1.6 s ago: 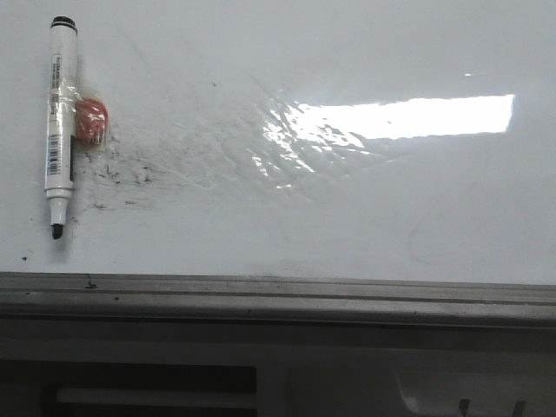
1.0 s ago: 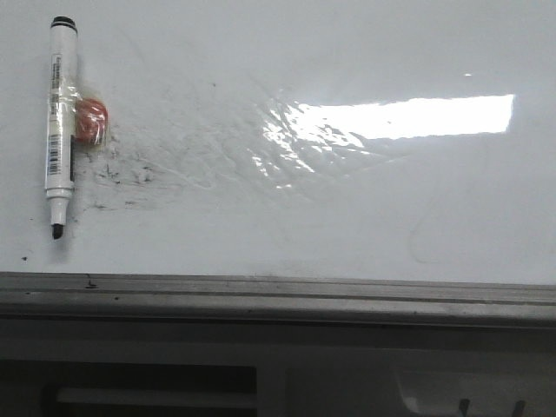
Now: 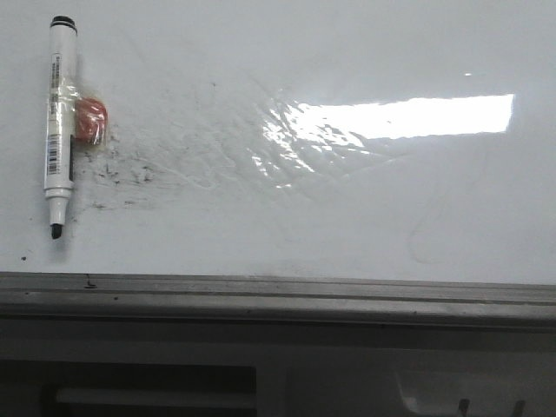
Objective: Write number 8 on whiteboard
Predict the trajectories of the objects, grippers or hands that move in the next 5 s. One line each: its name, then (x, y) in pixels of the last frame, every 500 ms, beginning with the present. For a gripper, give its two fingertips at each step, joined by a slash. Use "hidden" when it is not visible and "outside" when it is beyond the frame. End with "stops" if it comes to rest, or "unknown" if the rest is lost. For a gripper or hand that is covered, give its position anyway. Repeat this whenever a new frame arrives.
white marker with taped red magnet: (63, 126) (63, 126) (63, 126) (76, 114) (138, 68) (200, 35) (193, 54) (180, 68) (259, 4) (379, 2) (418, 10)
left gripper: outside outside outside (94, 161)/(52, 169) (142, 163)/(133, 139) (187, 160)/(197, 120) (175, 182)/(193, 137) (163, 201)/(186, 151) (68, 17)/(56, 2) outside outside
right gripper: outside outside outside outside outside (296, 12)/(321, 6) (139, 35)/(170, 22) (120, 52)/(156, 48) outside outside (410, 7)/(427, 4)

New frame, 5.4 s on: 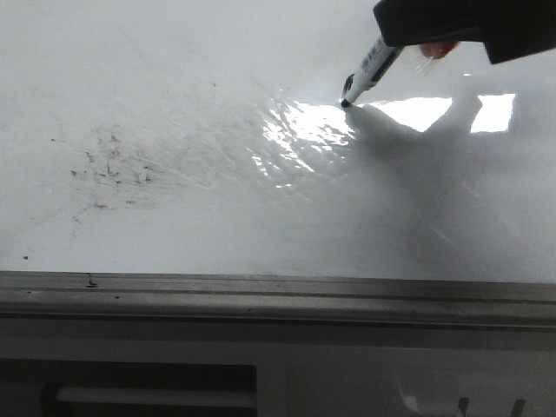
white marker with taped red magnet: (401, 35) (476, 71) (458, 39) (439, 7) (447, 3) (382, 5) (298, 9) (280, 9) (242, 6) (177, 2) (201, 35)
left gripper: outside outside outside outside outside (182, 78)/(184, 22) (280, 146)/(268, 74) (313, 170)/(310, 109) (278, 112)/(288, 76) (219, 12)/(240, 4) (227, 113)/(200, 124)
right gripper: (381, 28)/(403, 24) (454, 78)/(476, 69) (440, 42)/(461, 35) (426, 6)/(445, 0) outside outside (271, 12)/(300, 2) (271, 9)/(300, 1) outside outside outside

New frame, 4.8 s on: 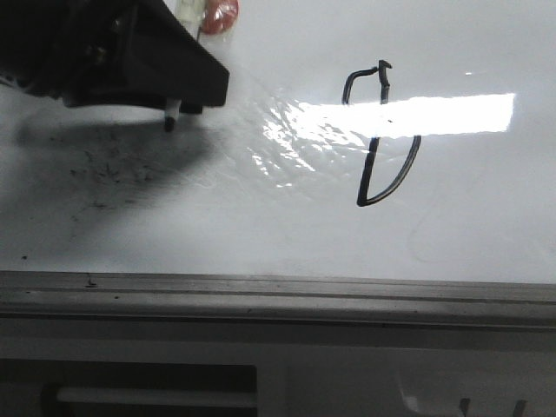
white marker with taped red magnet: (194, 13) (215, 74) (240, 85) (248, 89) (248, 102) (248, 102) (251, 101) stops
left gripper: (224, 89)/(198, 102) (233, 154)/(203, 161) (261, 156)/(231, 163) (266, 147)/(231, 158) (285, 102)/(193, 116) outside outside outside outside outside outside

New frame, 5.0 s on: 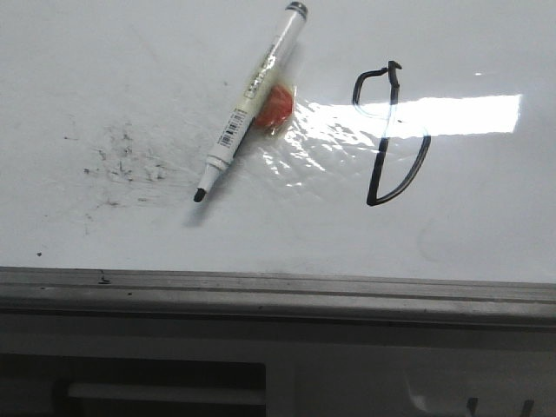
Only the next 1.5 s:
white marker with taped red magnet: (255, 100) (249, 101) (246, 101) (243, 101)

